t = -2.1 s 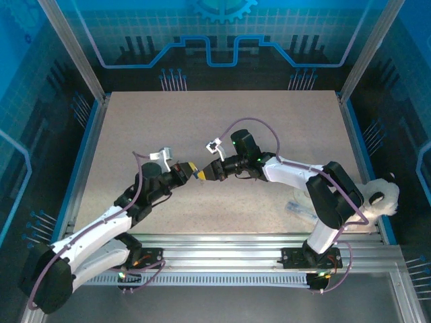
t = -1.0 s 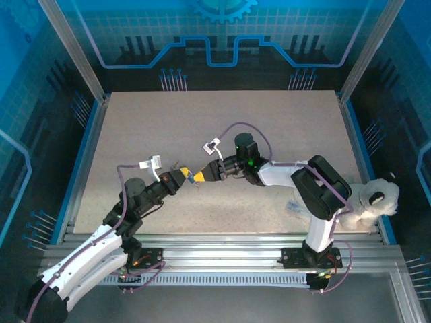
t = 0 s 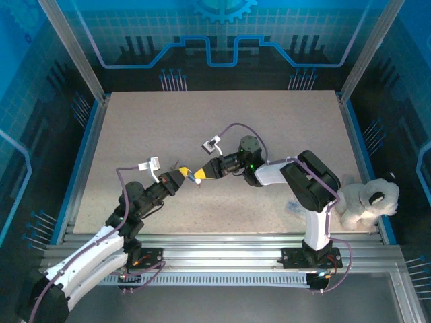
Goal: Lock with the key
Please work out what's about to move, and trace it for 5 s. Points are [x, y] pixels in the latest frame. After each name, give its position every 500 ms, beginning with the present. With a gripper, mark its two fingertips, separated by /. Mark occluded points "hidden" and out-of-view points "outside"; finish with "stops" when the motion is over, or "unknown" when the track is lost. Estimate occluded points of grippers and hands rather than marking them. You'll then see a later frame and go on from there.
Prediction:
blue padlock: [191, 176] [193, 175] [193, 174] [193, 173] [192, 171] [193, 171] [193, 170] [194, 170] [199, 179] [205, 180] [213, 171]
silver keys on ring: [198, 182] [199, 180] [200, 179] [201, 177] [200, 174] [200, 173] [201, 173] [201, 173] [206, 184] [212, 187] [219, 177]
robot's left gripper: [186, 169]/[186, 169] [188, 168]/[188, 168] [190, 168]/[190, 168] [190, 168]/[190, 168] [188, 167]/[188, 167] [188, 166]/[188, 166] [188, 166]/[188, 166] [190, 167]/[190, 167] [196, 180]/[196, 180] [199, 174]/[199, 174] [208, 167]/[208, 167]
robot's right gripper: [196, 176]/[196, 176] [198, 174]/[198, 174] [199, 173]/[199, 173] [198, 172]/[198, 172] [197, 169]/[197, 169] [195, 167]/[195, 167] [195, 167]/[195, 167] [195, 165]/[195, 165] [198, 153]/[201, 154] [215, 150]/[232, 147] [246, 153]/[269, 149]

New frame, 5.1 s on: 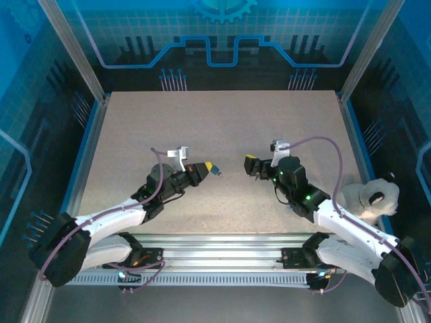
blue padlock: [214, 170] [224, 162] [229, 158] [231, 156] [233, 154] [235, 155] stops
silver keys on ring: [220, 175] [230, 168] [235, 164] [237, 162] [239, 159] stops
robot's left gripper: [210, 164]/[210, 164] [222, 156]/[222, 156] [227, 154]/[227, 154] [228, 151]/[228, 151] [228, 149]/[228, 149] [231, 151]/[231, 151] stops
robot's right gripper: [249, 155]/[272, 153] [252, 152]/[271, 152] [247, 156]/[264, 155] [245, 158]/[255, 159] [240, 161]/[245, 162] [242, 157]/[246, 158] [243, 156]/[245, 157] stops

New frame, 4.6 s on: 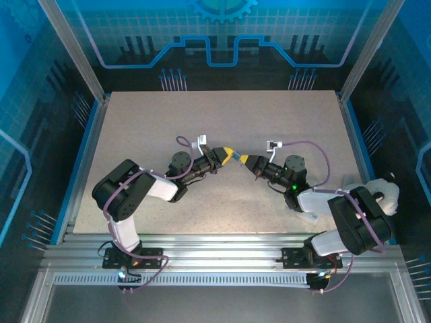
blue padlock: [236, 156] [236, 156] [233, 155] [230, 154] [226, 156] [220, 158] [214, 162] stops
robot's left gripper: [232, 151]/[232, 151] [232, 151]/[232, 151] [228, 150]/[228, 150] [225, 149]/[225, 149] [221, 150]/[221, 150] [218, 159]/[218, 159] [211, 160]/[211, 160] [209, 155]/[209, 155] [214, 154]/[214, 154] stops
robot's right gripper: [242, 157]/[242, 157] [242, 158]/[242, 158] [242, 158]/[242, 158] [243, 158]/[243, 158] [247, 156]/[247, 156] stops

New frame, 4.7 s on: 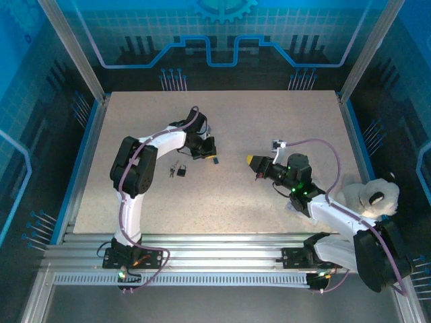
silver keys on ring: [247, 160] [245, 161] [244, 161] [241, 162] [232, 163] [224, 165] [221, 166] [222, 166] hidden hidden hidden
robot's left gripper: [214, 155]/[214, 155] [212, 158]/[215, 157] [210, 157]/[216, 155] [194, 147]/[216, 143] [162, 164]/[184, 160] [154, 164]/[176, 158] stops
robot's right gripper: [249, 157]/[249, 157] [248, 157]/[248, 157] [247, 158]/[247, 158] [243, 161]/[243, 161] [230, 162]/[230, 162] [226, 160]/[226, 160] [224, 161]/[224, 161] [224, 160]/[224, 160] [223, 160]/[224, 160] [223, 160]/[224, 160] [220, 158]/[228, 161]

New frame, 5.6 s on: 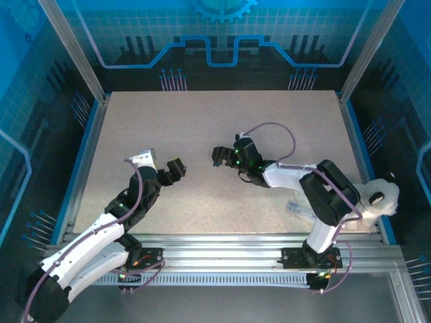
robot's right gripper: [217, 152]/[236, 156] [232, 146]/[255, 147] [254, 157]/[280, 158] [254, 167]/[280, 164] [253, 171]/[276, 168] [254, 174]/[273, 171] [255, 173]/[270, 172] [256, 172]/[269, 172] [255, 170]/[267, 170] stops

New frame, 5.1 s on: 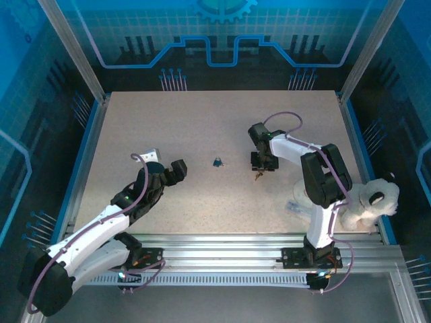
dark padlock with keys: [260, 172] [260, 172] [258, 172] [253, 167] [242, 165] [233, 164] [231, 166] stops
robot's left gripper: [159, 169]/[180, 162] [159, 169]/[180, 162] [158, 169]/[180, 162] [159, 169]/[180, 163] [163, 167]/[185, 160] [180, 165]/[199, 157] [197, 163]/[212, 156] [206, 164]/[217, 158] [213, 164]/[220, 161] [217, 163]/[222, 160] [212, 158]/[219, 154]
robot's right gripper: [258, 169]/[266, 169] [258, 168]/[264, 169] [256, 169]/[262, 169] [251, 165]/[256, 166] [239, 163]/[244, 164] [231, 165]/[237, 164] [228, 166]/[233, 165] [227, 167]/[232, 166] [226, 168]/[231, 167] [227, 168]/[232, 167] [223, 169]/[228, 168]

